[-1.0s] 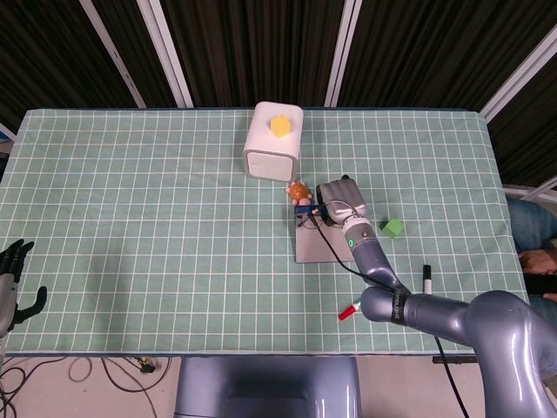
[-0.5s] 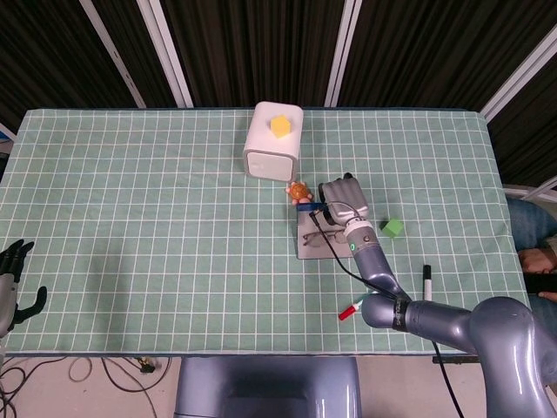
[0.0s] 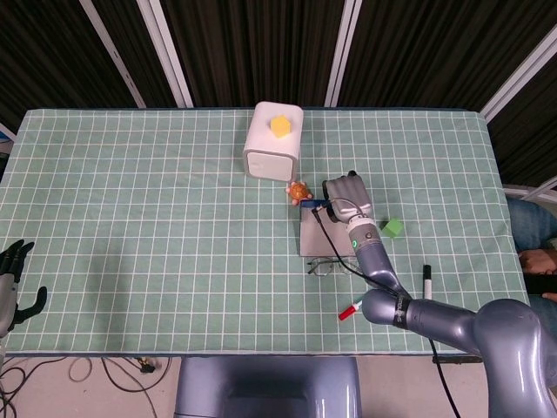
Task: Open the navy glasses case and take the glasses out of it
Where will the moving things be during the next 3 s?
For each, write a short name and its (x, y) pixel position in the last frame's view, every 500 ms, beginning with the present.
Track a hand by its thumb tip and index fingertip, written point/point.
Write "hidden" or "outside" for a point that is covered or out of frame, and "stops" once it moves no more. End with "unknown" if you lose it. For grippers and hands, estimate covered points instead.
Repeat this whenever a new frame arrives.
navy glasses case: (330, 228) (341, 204) (382, 180) (405, 183) (405, 196) (405, 201) (405, 201)
right robot hand: (333, 215)/(326, 186) (351, 193)/(346, 165) (395, 171)/(391, 144) (416, 175)/(413, 147) (407, 190)/(404, 152) (409, 203)/(407, 156) (428, 238)/(427, 185)

